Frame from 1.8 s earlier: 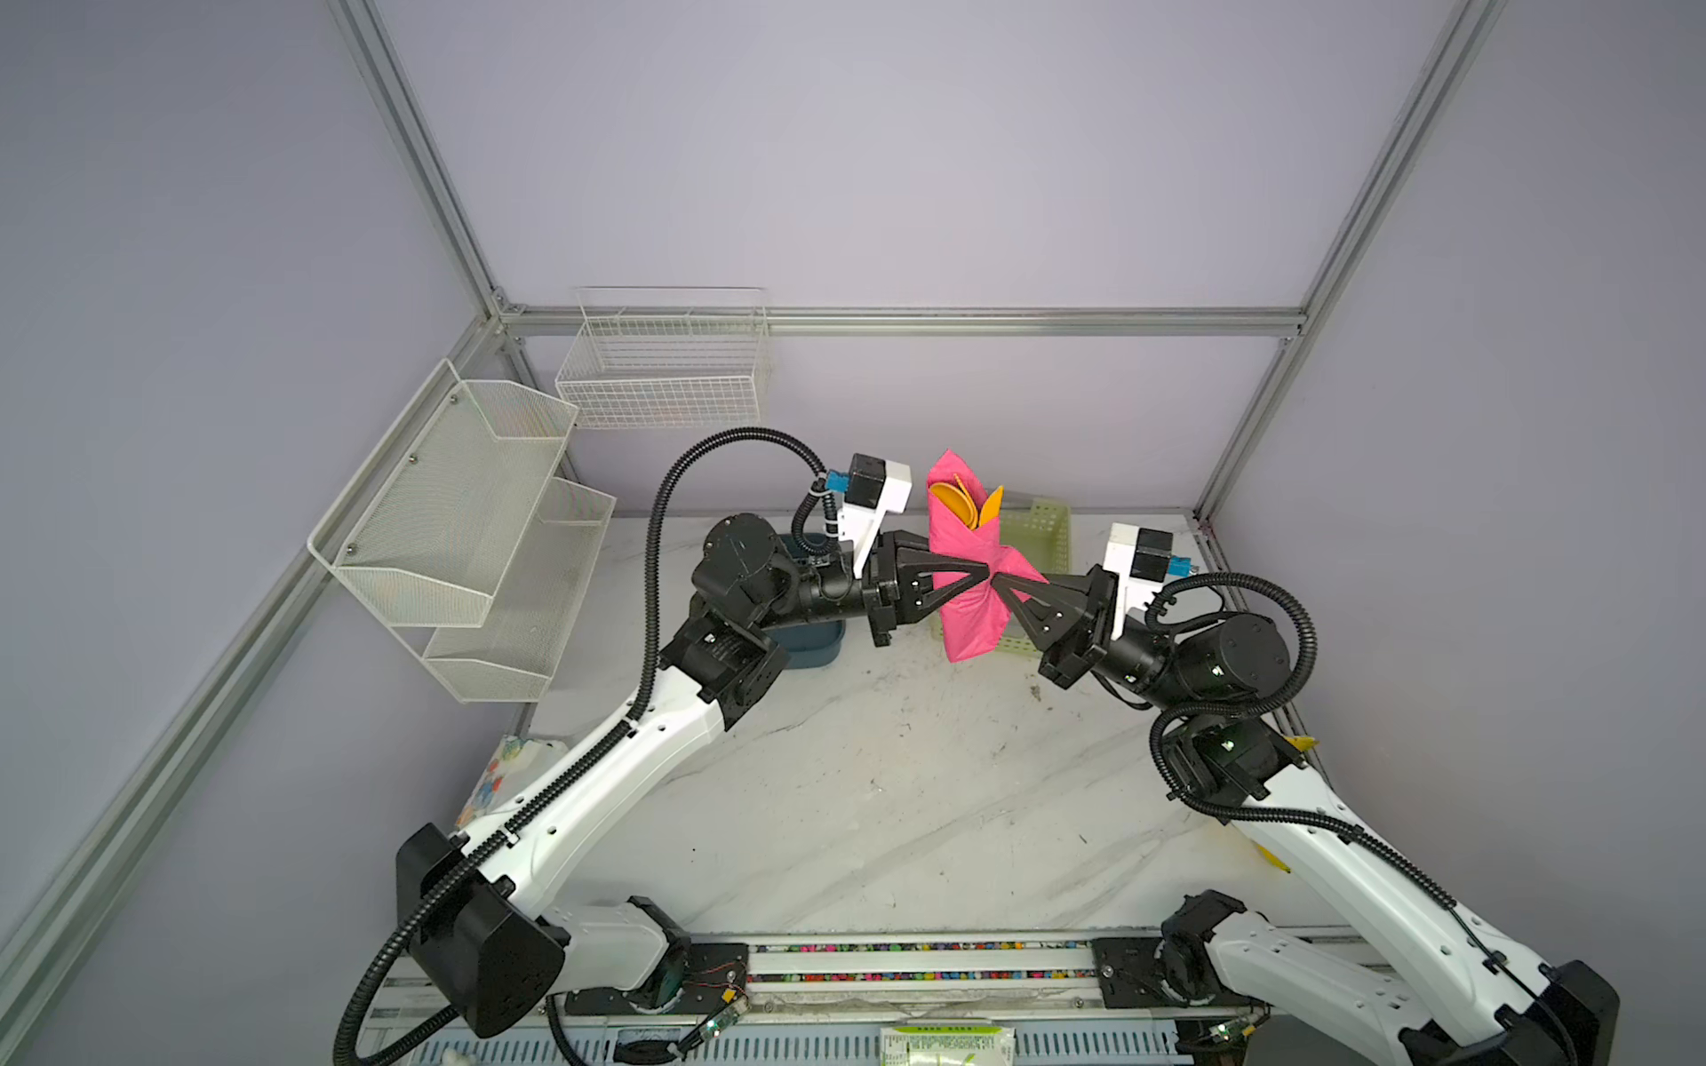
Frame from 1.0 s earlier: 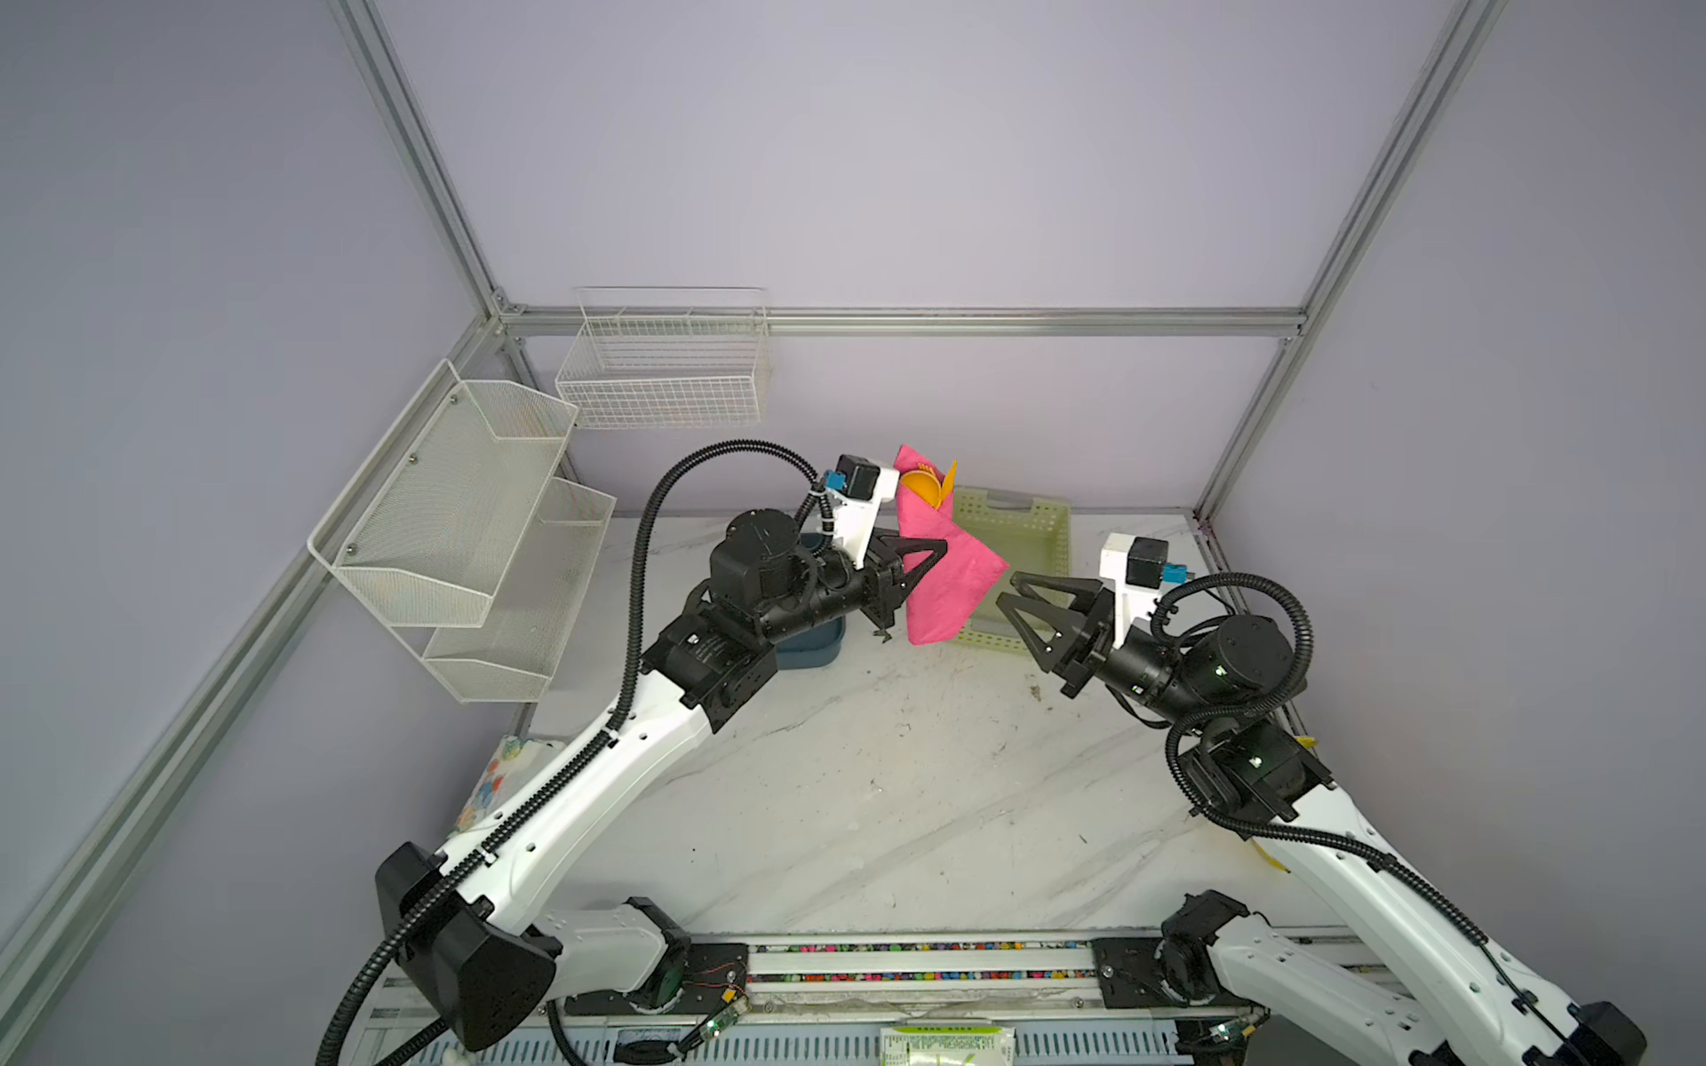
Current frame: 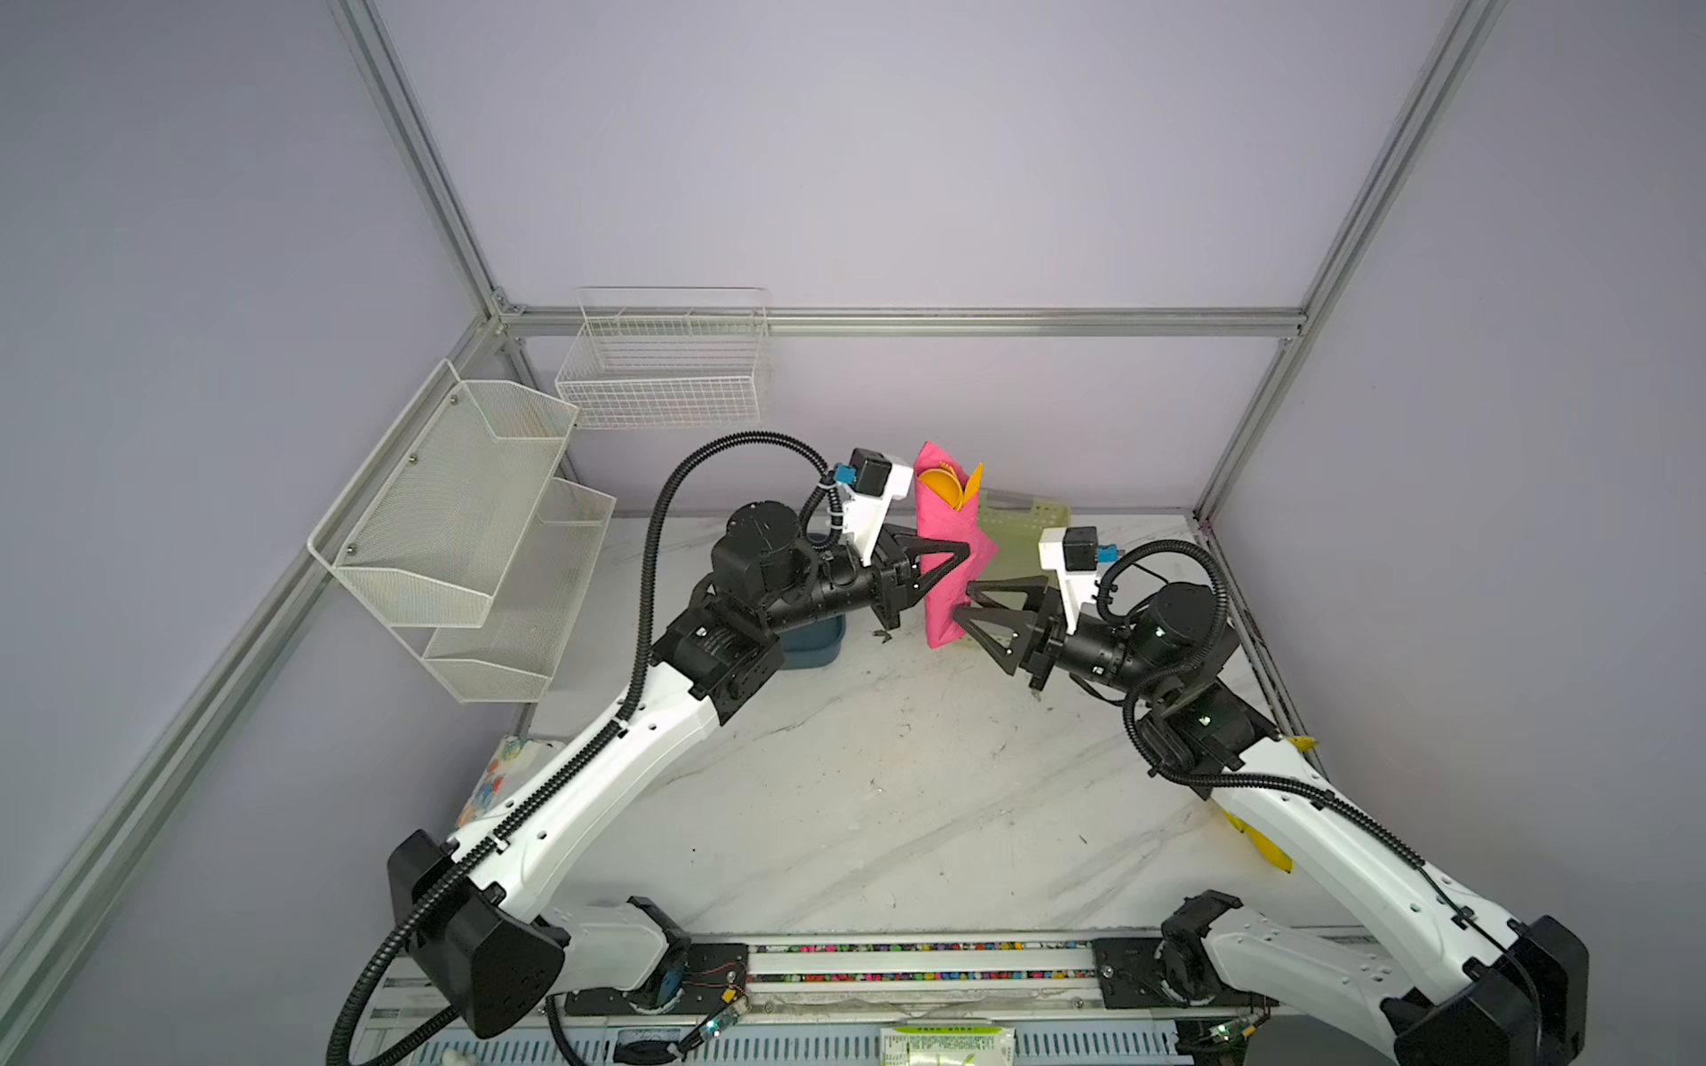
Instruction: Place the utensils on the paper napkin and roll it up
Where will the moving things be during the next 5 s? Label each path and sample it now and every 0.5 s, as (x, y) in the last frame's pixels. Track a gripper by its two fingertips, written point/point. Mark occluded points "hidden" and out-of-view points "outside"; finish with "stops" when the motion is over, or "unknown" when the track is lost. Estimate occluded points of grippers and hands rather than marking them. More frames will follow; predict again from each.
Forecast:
pink napkin roll with yellow utensils: (949, 549) (954, 544) (962, 549) (973, 549) (984, 554) (990, 553) stops
robot's left gripper: (964, 546)/(967, 548) (972, 542)/(974, 544) (977, 546)/(979, 549) (991, 547)/(992, 550) (1002, 556)/(1003, 558) (1006, 562)/(1007, 565) (995, 545)/(1001, 570) (1000, 545)/(1008, 583) (1025, 563)/(1027, 592) (1019, 561)/(1020, 574) (1017, 560)/(1017, 564)
robot's right gripper: (957, 612)/(967, 590) (956, 615)/(969, 588) (968, 605)/(982, 577) (971, 594)/(985, 565) (967, 600)/(978, 571) (970, 597)/(973, 583) (979, 590)/(981, 581) stops

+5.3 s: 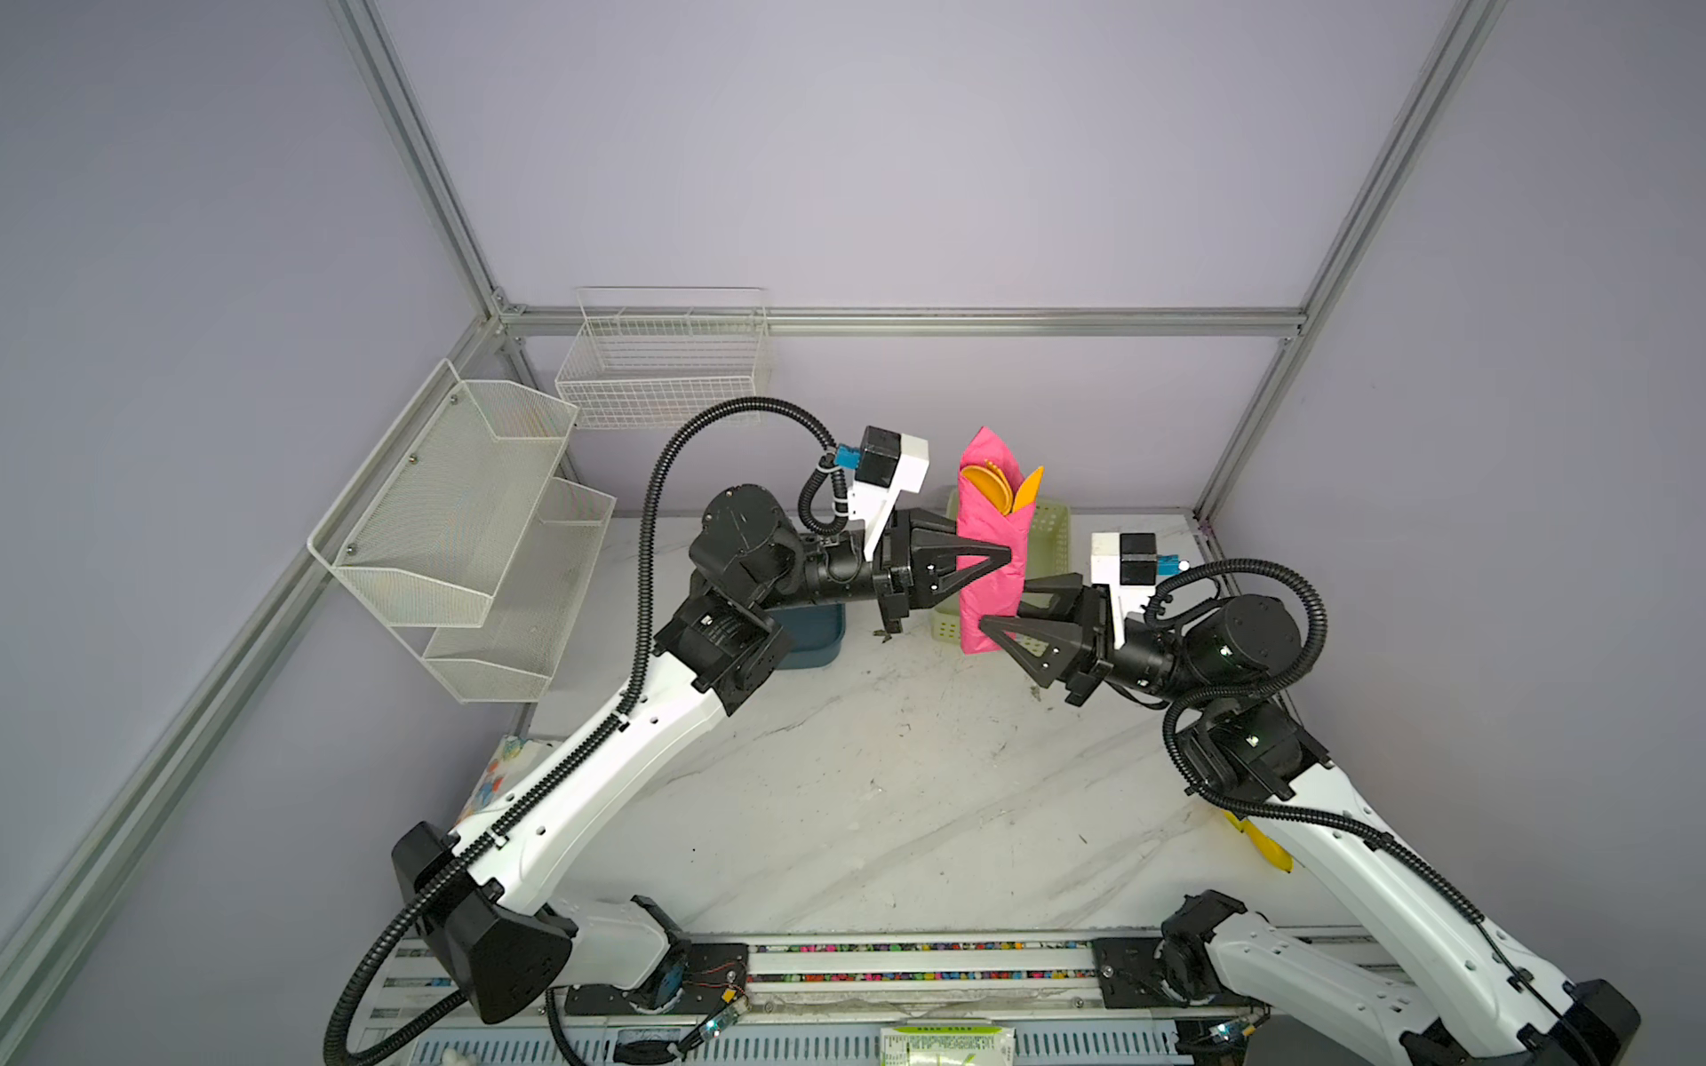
pink napkin roll with yellow utensils: (992, 541) (989, 530) (982, 527) (978, 525) (978, 525) (978, 525) (977, 525) (974, 521) (955, 516) (944, 515) (972, 534)
robot's left gripper: (1007, 546)/(1008, 551) (1002, 533)/(1003, 537) (993, 528)/(994, 532) (992, 526)/(993, 530) (992, 529)/(994, 533) (993, 529)/(994, 533) (992, 527)/(994, 532) (954, 512)/(965, 533) (872, 508)/(888, 523) (860, 518)/(876, 531) (846, 525)/(860, 535)
robot's right gripper: (984, 619)/(990, 589) (981, 620)/(982, 616) (983, 624)/(990, 597) (997, 601)/(1006, 574) (999, 586)/(1005, 567) (992, 589)/(997, 571) (994, 583)/(995, 578) (992, 578)/(994, 573) (967, 558)/(970, 554) (962, 542)/(965, 542) (990, 548)/(992, 550)

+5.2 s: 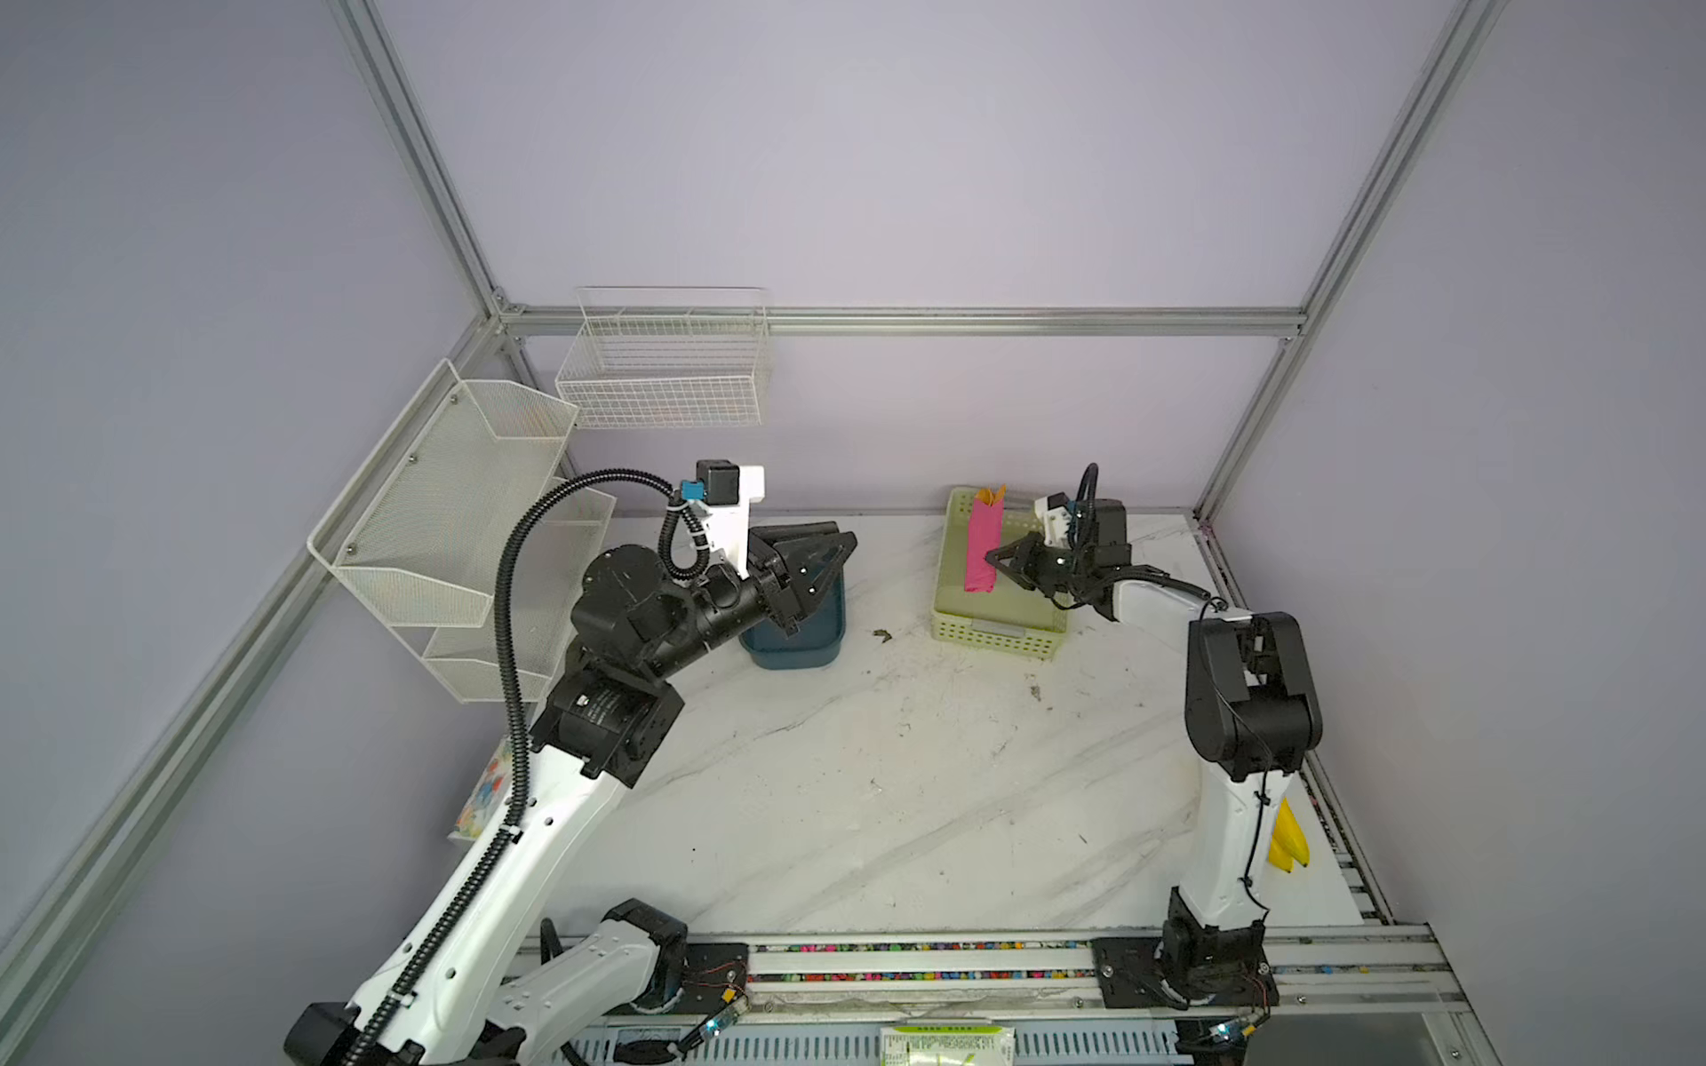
pink napkin roll with yellow utensils: (984, 541) (977, 557) (969, 566) stops
robot's left gripper: (838, 528)/(853, 538) (828, 533)/(843, 539) (822, 537)/(837, 542) (814, 539)/(829, 543) (811, 540)/(826, 544) (809, 539)/(824, 543) (807, 539)/(822, 542) (807, 539)/(821, 542) (806, 539)/(821, 543) (804, 538)/(818, 541) (789, 544)/(817, 546)
robot's right gripper: (987, 556)/(989, 558) (980, 574)/(982, 576) (975, 580)/(976, 583) (969, 588)/(971, 590) (973, 590)/(975, 592) (974, 591)/(977, 592) (973, 589)/(982, 593) (975, 589)/(988, 593) (975, 587)/(995, 593) (971, 584)/(992, 591) (971, 567)/(994, 575)

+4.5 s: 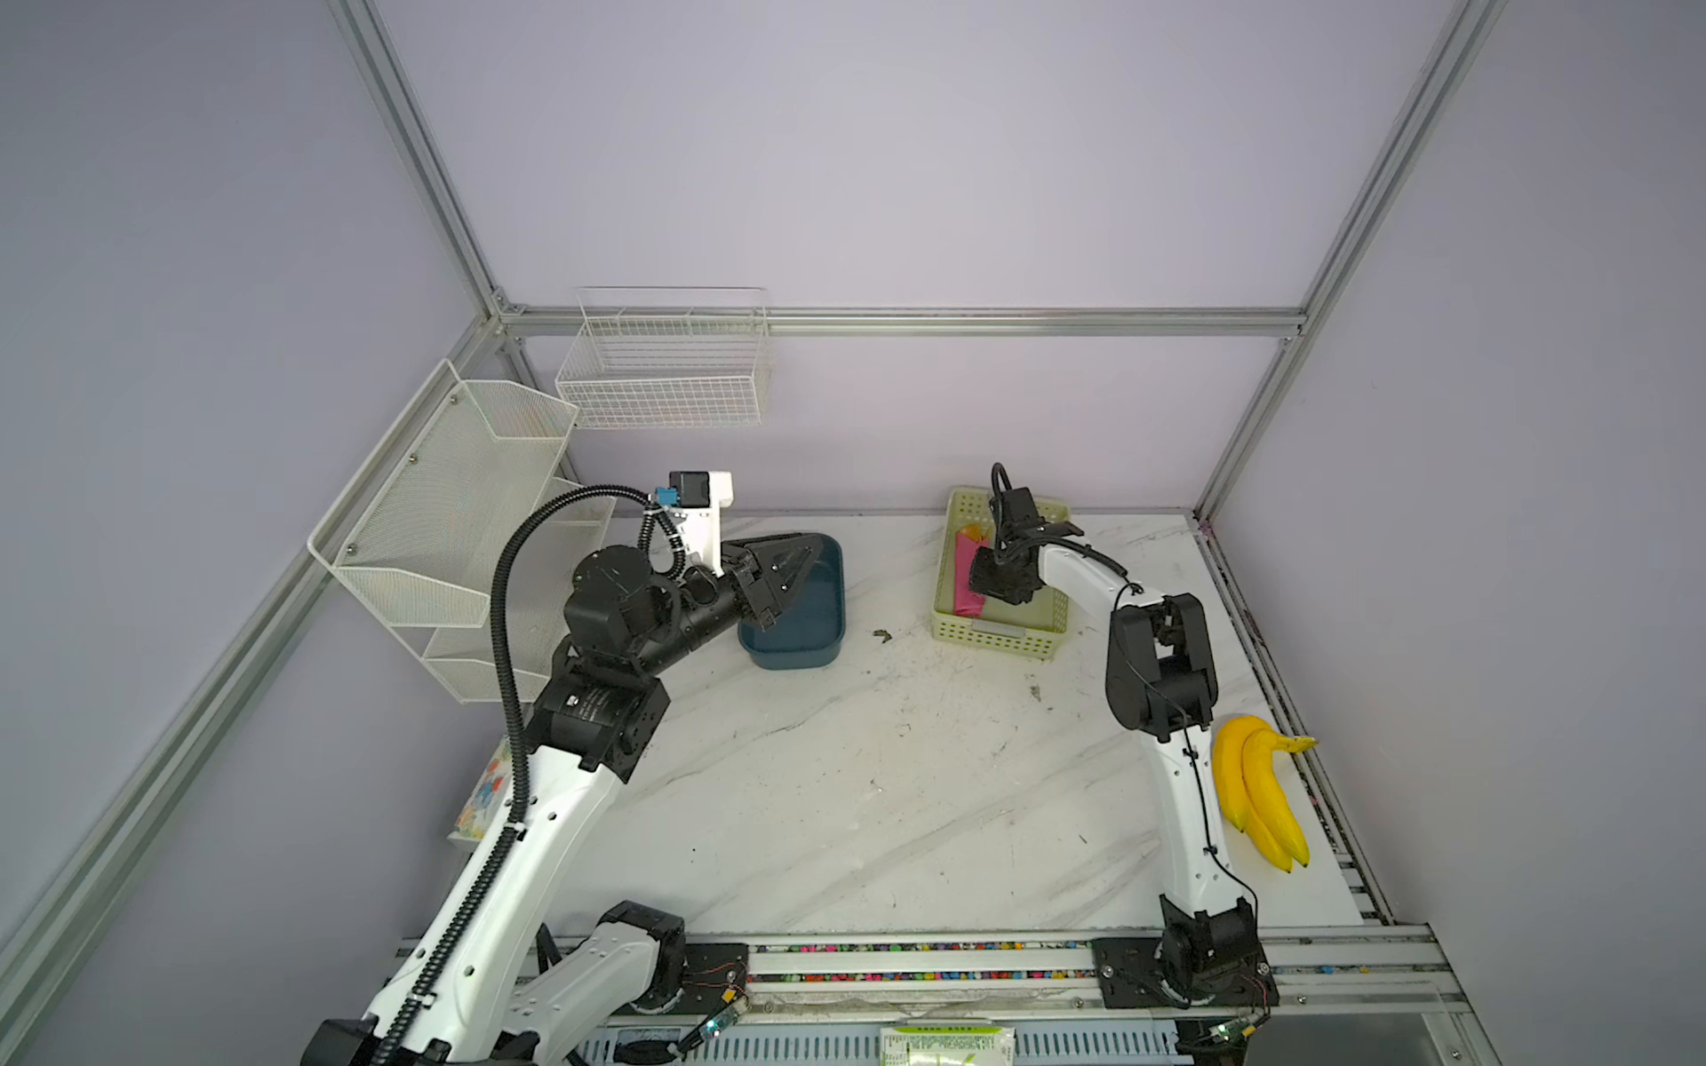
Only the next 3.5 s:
robot's left gripper: (804, 539)/(818, 541) (792, 543)/(817, 545) (745, 564)/(807, 562) (708, 608)/(776, 603) (680, 645)/(750, 641) (654, 662)/(722, 659) stops
robot's right gripper: (971, 584)/(992, 591) (971, 571)/(992, 578) (994, 528)/(1046, 545) (1062, 538)/(1124, 552) (1104, 613)/(1171, 624) (1102, 606)/(1165, 617) (1091, 615)/(1152, 624) (1091, 612)/(1152, 620)

